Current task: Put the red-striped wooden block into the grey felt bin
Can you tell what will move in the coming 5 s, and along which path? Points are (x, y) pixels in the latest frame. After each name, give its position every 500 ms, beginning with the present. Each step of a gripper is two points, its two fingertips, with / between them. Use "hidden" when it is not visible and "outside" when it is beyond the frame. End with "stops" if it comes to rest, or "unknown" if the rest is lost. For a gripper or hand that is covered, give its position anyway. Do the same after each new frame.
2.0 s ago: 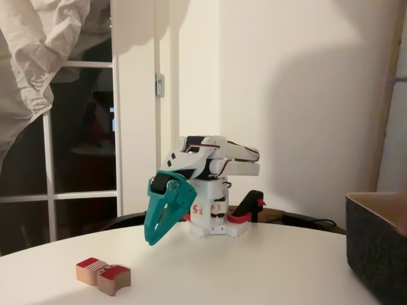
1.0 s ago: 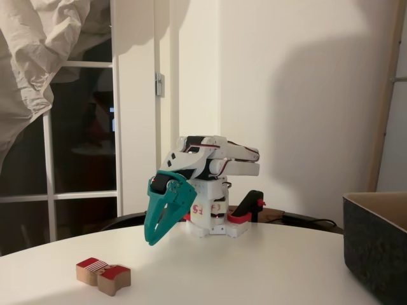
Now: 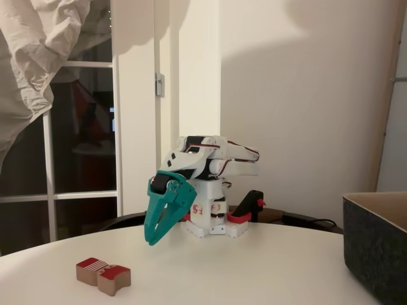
gripper: (123, 206)/(123, 206) (123, 206)/(123, 206) (123, 206)/(123, 206) (123, 206)/(123, 206) (123, 206)/(123, 206) (123, 206)/(123, 206) (125, 158)/(125, 158) (126, 127)/(128, 123) (102, 157)/(106, 149) (115, 217)/(121, 209) (103, 229)/(97, 220)

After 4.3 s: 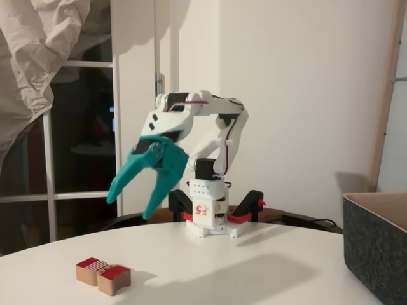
gripper: (107, 198)/(113, 188) (115, 231)/(116, 225) (98, 244)/(87, 238) (78, 262)/(62, 259) (85, 263)/(66, 267) (93, 275)/(76, 287) (83, 293)/outside (78, 299)/outside (57, 290)/(50, 294) (37, 278)/(29, 281) (41, 283)/(21, 290)

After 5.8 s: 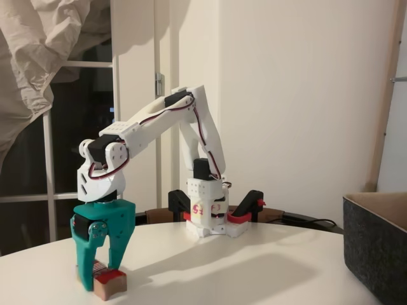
red-striped wooden block: (102, 280) (102, 279) (98, 271) (75, 228) (60, 157) (83, 78) (256, 84) (362, 158) hidden hidden hidden
gripper: outside outside (42, 289)/(36, 292) (16, 223)/(10, 221) (8, 109)/(7, 100) (74, 7)/outside outside outside outside outside (287, 42)/(307, 20)

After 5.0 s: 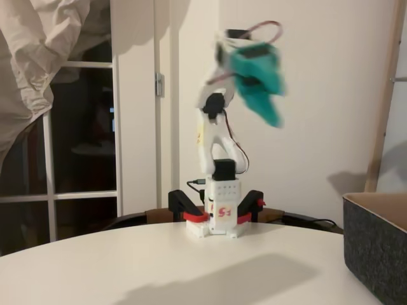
gripper: (287, 42)/(307, 20) (115, 103)/(120, 92) (112, 138)/(113, 135) (109, 183)/(109, 183) (113, 193)/(113, 193) (120, 202)/(120, 202) stops

